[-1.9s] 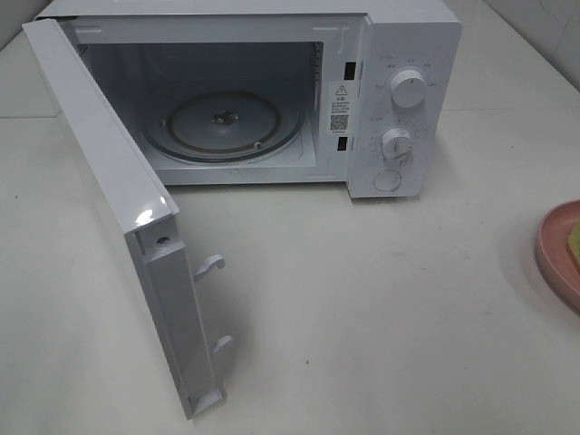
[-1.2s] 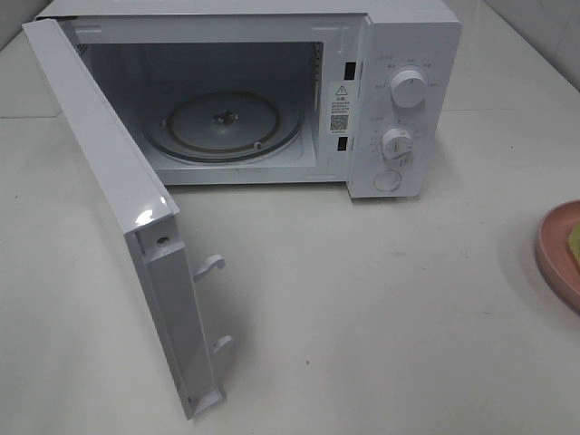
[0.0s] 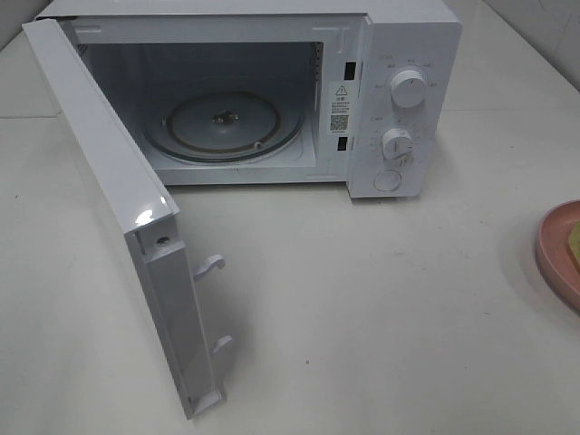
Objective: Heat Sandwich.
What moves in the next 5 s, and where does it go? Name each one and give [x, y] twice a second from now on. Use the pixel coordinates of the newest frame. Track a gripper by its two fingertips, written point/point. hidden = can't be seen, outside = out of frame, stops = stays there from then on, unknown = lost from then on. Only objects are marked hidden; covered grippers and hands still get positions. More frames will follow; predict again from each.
white microwave door: [123, 212] [123, 212] [123, 212] [123, 212] [123, 212] [123, 212] [123, 212] [170, 180] [205, 140] [205, 125] [204, 116]
black robot gripper: outside outside outside outside outside outside [36, 135]/[46, 184] [112, 138]/[118, 188] [187, 124]/[199, 177] [253, 103]/[274, 151] [304, 88]/[331, 130]

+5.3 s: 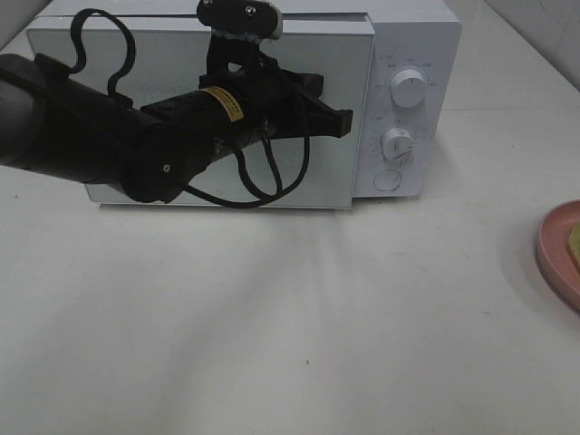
black robot gripper: [322, 85]/[351, 122] [347, 85]/[375, 124] [348, 81]/[376, 118] [340, 81]/[369, 117] [327, 94]/[357, 129] [339, 142]/[364, 185] [312, 217]/[321, 250] [152, 177]/[167, 225] [24, 145]/[44, 205] outside outside

